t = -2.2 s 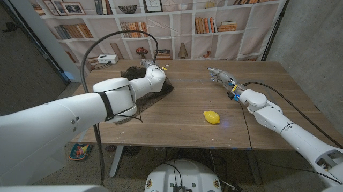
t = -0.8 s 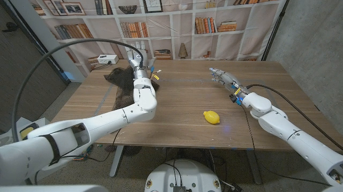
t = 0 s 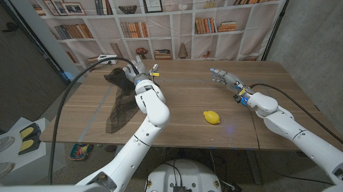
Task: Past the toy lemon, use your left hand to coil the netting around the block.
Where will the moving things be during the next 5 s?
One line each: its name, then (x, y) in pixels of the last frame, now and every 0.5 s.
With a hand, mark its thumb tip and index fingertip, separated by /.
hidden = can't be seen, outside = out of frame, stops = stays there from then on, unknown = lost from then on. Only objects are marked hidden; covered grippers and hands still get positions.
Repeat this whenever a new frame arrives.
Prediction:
black mesh netting: (128, 95) (128, 95) (128, 95) (128, 94) (128, 94) (128, 93) (128, 93) (129, 92) (129, 90) (130, 85) (130, 81)
left robot hand: (156, 66)/(139, 58) (136, 67)/(121, 70) (130, 73)/(114, 81) (122, 82)/(107, 93) (120, 90)/(108, 100) (122, 96)/(110, 106) (124, 100)/(112, 110) (125, 106)/(115, 114) (126, 105)/(117, 114) (128, 93)/(118, 98) (126, 79)/(116, 83)

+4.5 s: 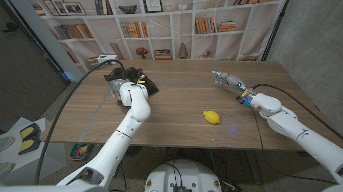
left robot hand: (128, 93)/(118, 98) (126, 79)/(116, 83) (121, 68)/(111, 71) (116, 61)/(106, 63) (112, 58)/(102, 58) (114, 59)/(105, 58) (120, 63)/(111, 60) (122, 67)/(111, 63) (109, 71)/(96, 68) (95, 71)/(81, 69) (103, 58)/(89, 54)
right robot hand: (215, 77)/(212, 71) (214, 76)/(212, 71) (214, 76)/(211, 71) (213, 76)/(210, 70) (212, 75)/(209, 70) (212, 75)/(209, 70) (211, 75)/(209, 70) (211, 75)/(208, 70) (210, 75)/(207, 70) (209, 74)/(206, 69) (208, 73)/(205, 68)

